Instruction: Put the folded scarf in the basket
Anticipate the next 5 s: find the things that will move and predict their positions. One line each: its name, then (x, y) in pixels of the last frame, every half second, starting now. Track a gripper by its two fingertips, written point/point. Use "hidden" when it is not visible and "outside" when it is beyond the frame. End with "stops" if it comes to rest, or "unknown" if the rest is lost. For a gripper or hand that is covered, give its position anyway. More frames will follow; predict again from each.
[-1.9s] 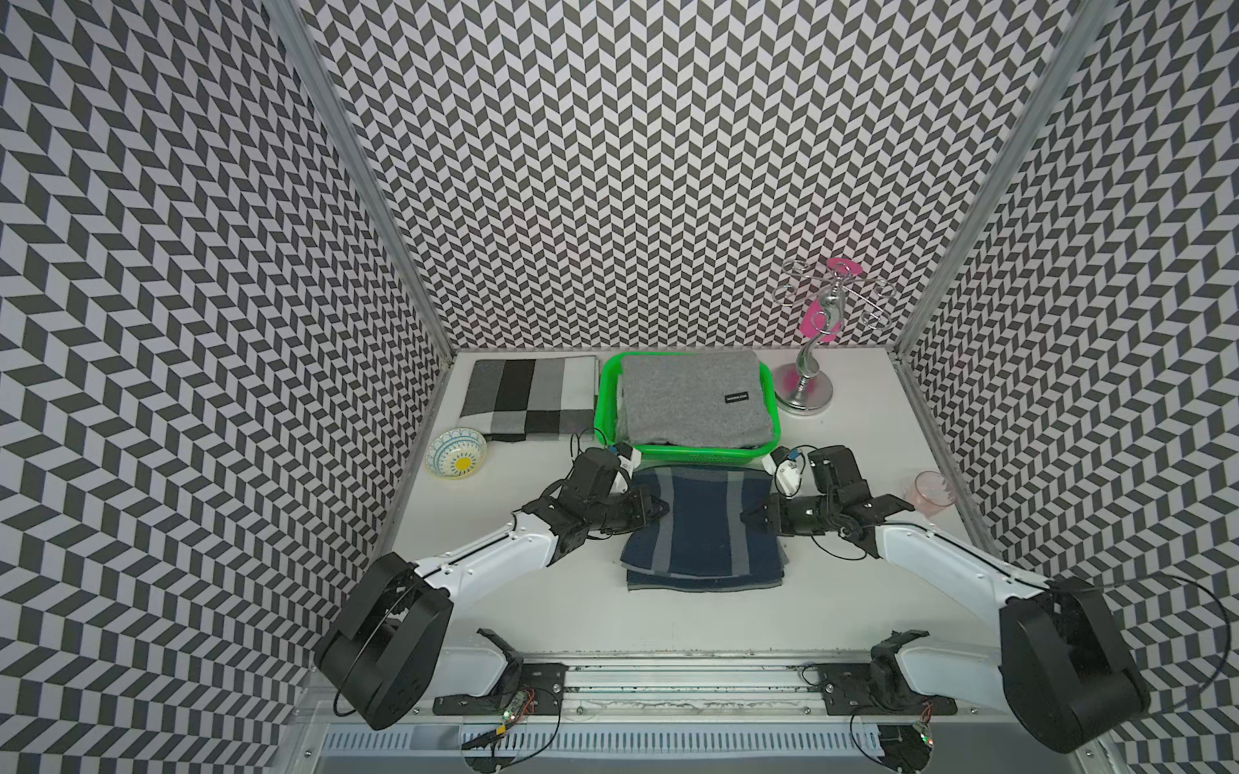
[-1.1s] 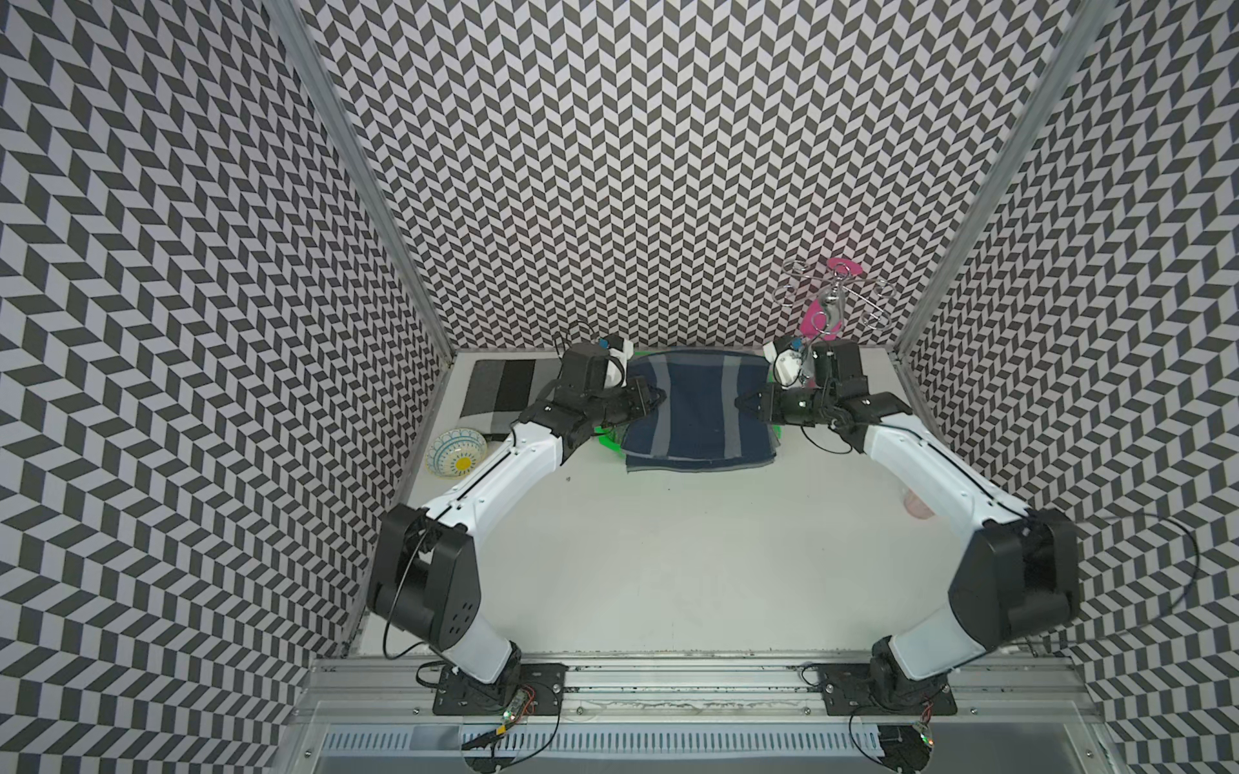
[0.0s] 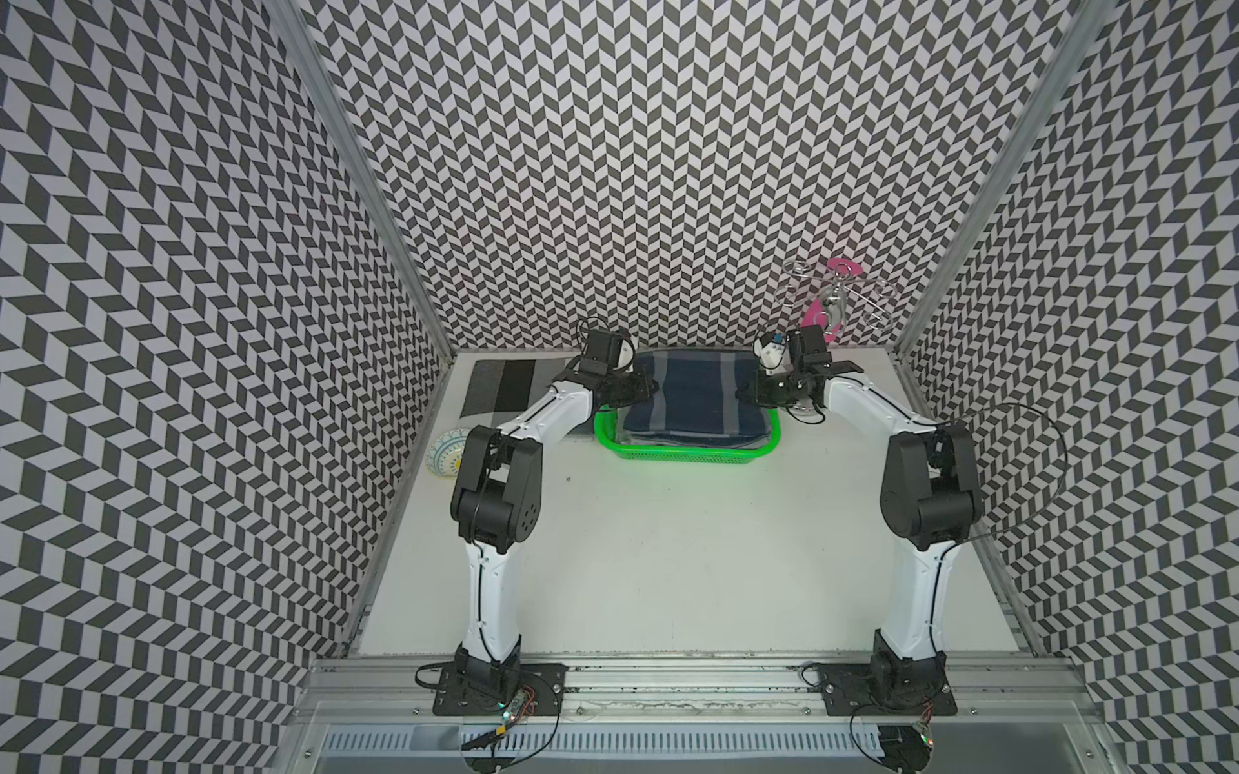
navy striped scarf: (695, 397) (695, 397) (695, 397) (695, 397) (695, 397) (698, 398) (711, 401) (722, 404) stops
black and white checked scarf: (530, 397) (530, 397) (530, 397) (530, 397) (530, 397) (538, 405) (554, 424) (570, 449) (579, 484) (586, 520) (591, 535)
green plastic basket: (687, 406) (687, 406) (687, 406) (687, 406) (687, 406) (692, 408) (705, 411) (716, 414) stops
plain gray scarf: (693, 401) (693, 401) (693, 401) (693, 401) (693, 401) (696, 402) (707, 405) (718, 408) stops
robot's left gripper: (651, 385)/(655, 384) (639, 390)/(653, 386) (598, 371)/(615, 364) (545, 383)/(561, 373) (551, 402)/(565, 394) (561, 415)/(574, 408) (584, 440)/(597, 434) (598, 467)/(611, 461) (602, 496)/(613, 491) (617, 533)/(627, 529) (623, 544)/(634, 539)
robot's right gripper: (740, 393)/(743, 394) (741, 394)/(756, 396) (757, 383)/(777, 385) (718, 389)/(739, 389) (706, 401)/(726, 400) (732, 419)/(751, 422) (753, 427)/(772, 430) (751, 420)/(770, 423) (720, 432)/(738, 431) (697, 494)/(713, 489) (680, 529)/(698, 522)

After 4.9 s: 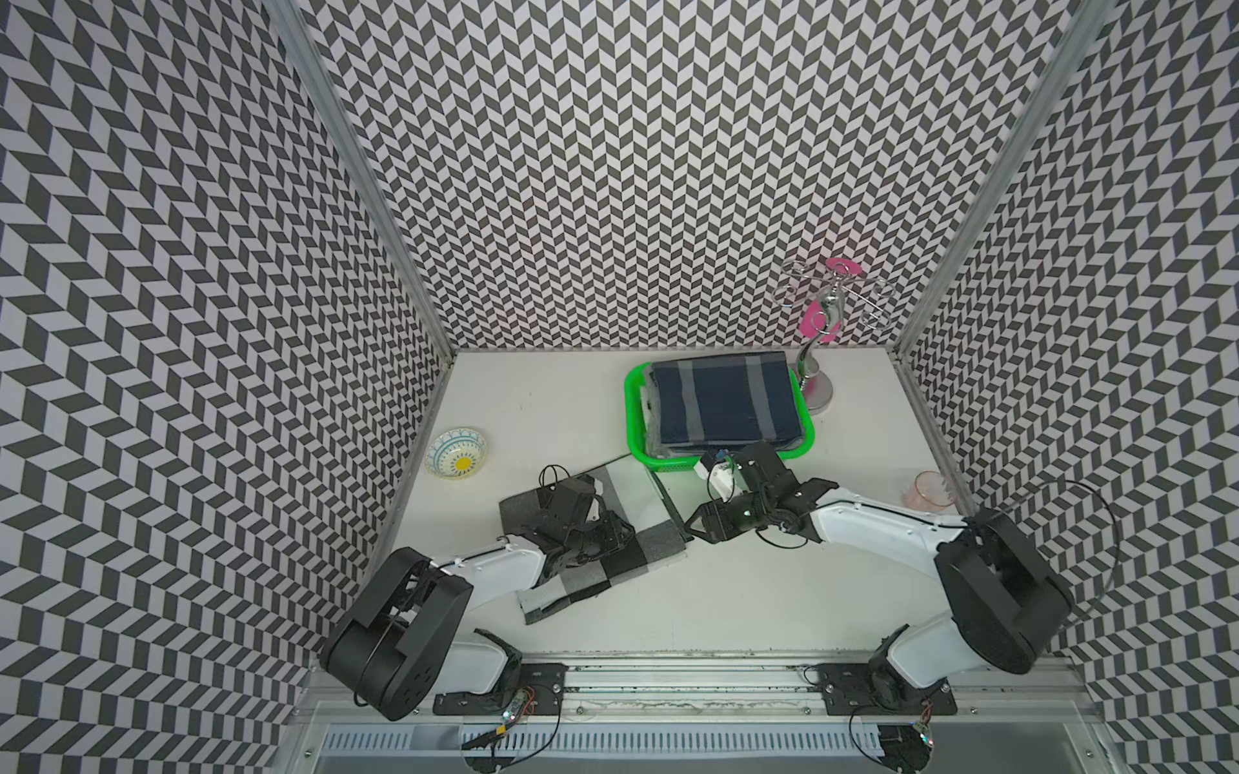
black and white checked scarf: (591, 534) (591, 539) (606, 543) (641, 551) (668, 553) (673, 553) (674, 553) (674, 554) (675, 556) (678, 549) (685, 536)
robot's left gripper: (622, 544)/(632, 539) (623, 547)/(634, 542) (624, 553)/(641, 546) (625, 552)/(643, 545) (586, 543)/(605, 532) (578, 546)/(598, 534) (590, 538)/(611, 527) (601, 538)/(620, 529) (616, 541)/(621, 539) (617, 537)/(621, 536) (623, 510)/(627, 509)
robot's right gripper: (685, 529)/(703, 521) (664, 534)/(676, 528) (686, 554)/(688, 553) (724, 568)/(726, 568) (752, 570)/(755, 570) (748, 556)/(770, 560) (738, 528)/(759, 531) (723, 535)/(740, 535) (718, 544)/(722, 544) (723, 539)/(727, 538) (727, 514)/(731, 513)

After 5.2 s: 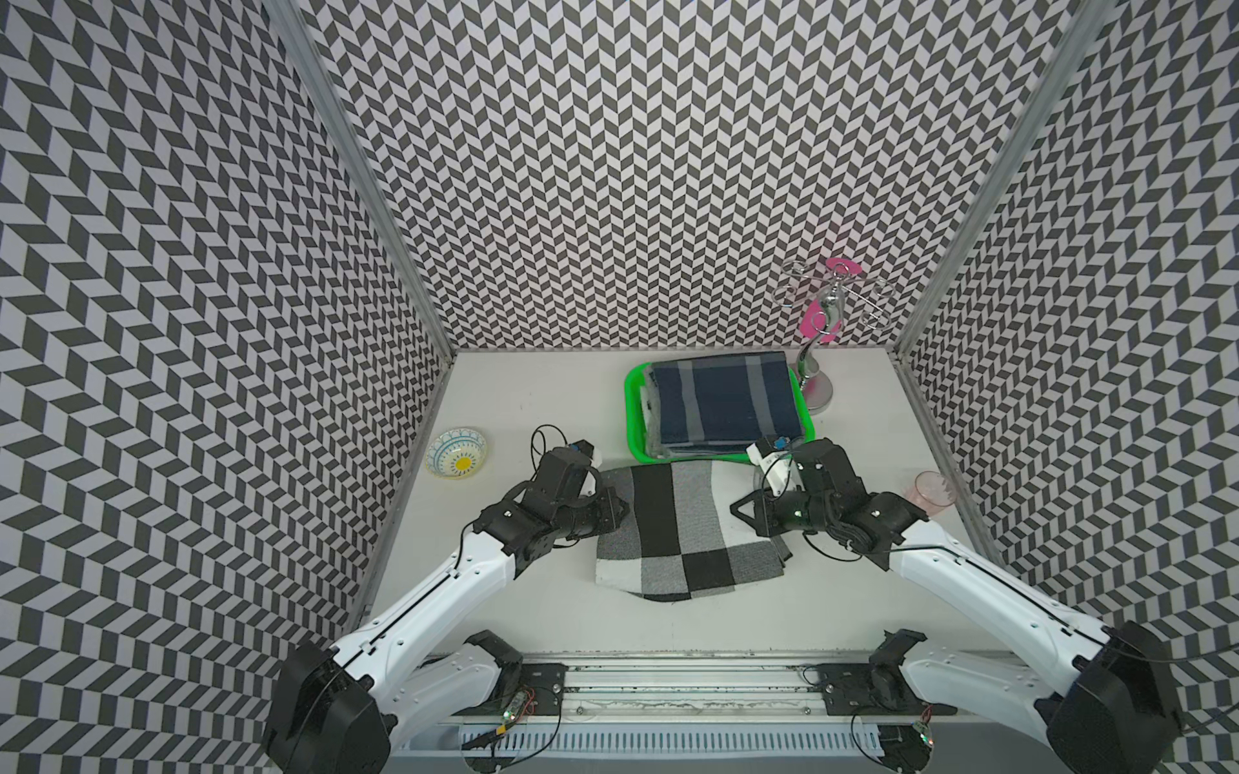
black and white checked scarf: (689, 530) (714, 432) (732, 404) stops
robot's left gripper: (623, 508)/(627, 507) (660, 411)/(665, 410) (682, 379)/(686, 378) (662, 373)/(666, 372) (655, 386)/(664, 383) (640, 376)/(654, 371) (628, 349)/(643, 343) (645, 368)/(660, 363) (647, 371)/(662, 366) (650, 382)/(665, 377) (650, 381)/(665, 376)
robot's right gripper: (732, 509)/(736, 508) (754, 419)/(758, 418) (777, 387)/(781, 388) (766, 390)/(771, 390) (766, 391)/(776, 392) (767, 391)/(786, 393) (776, 386)/(797, 388) (774, 377)/(793, 379) (775, 386)/(790, 387) (779, 396)/(797, 395) (790, 395)/(810, 394)

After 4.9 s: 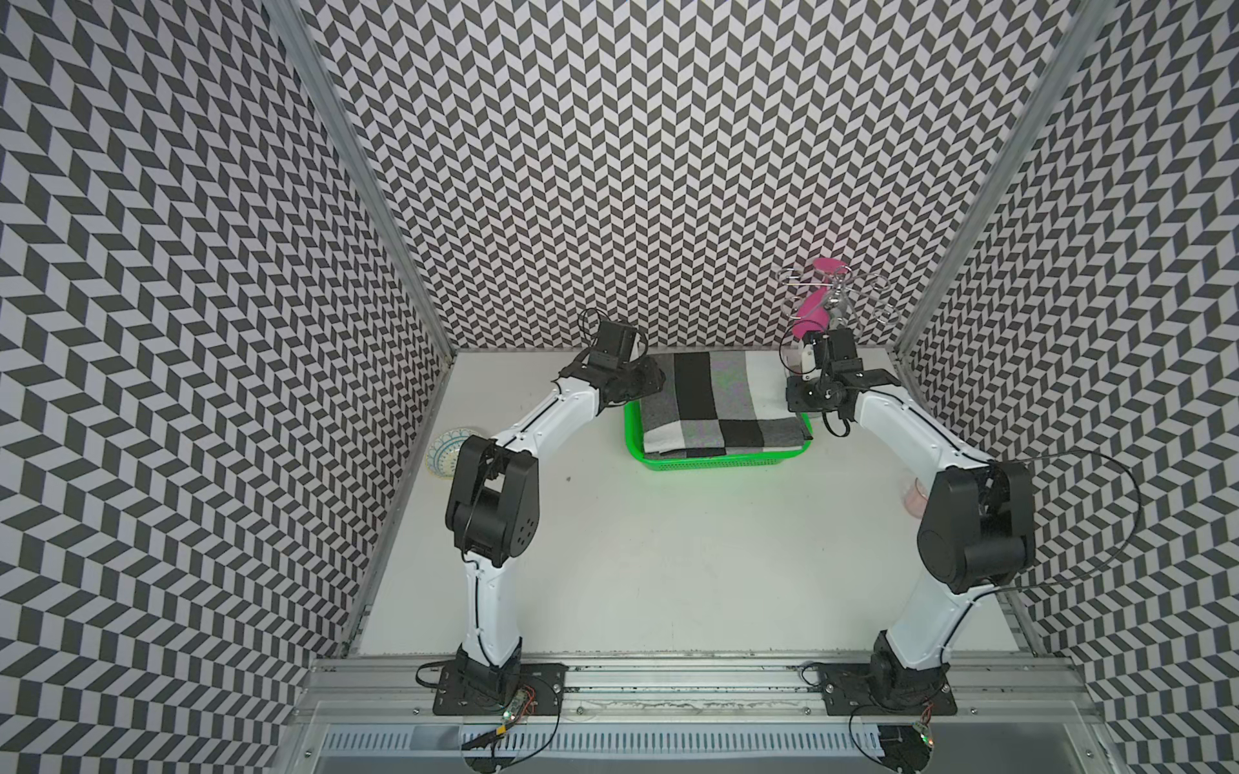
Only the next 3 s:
robot's left gripper: (651, 381)/(665, 376) (635, 372)/(651, 367) (545, 401)/(591, 400) (509, 461)/(554, 460) (505, 444)/(551, 444) stops
robot's right gripper: (790, 394)/(809, 394) (791, 401)/(814, 400) (781, 414)/(832, 410) (811, 454)/(862, 454) (817, 437)/(866, 440) stops

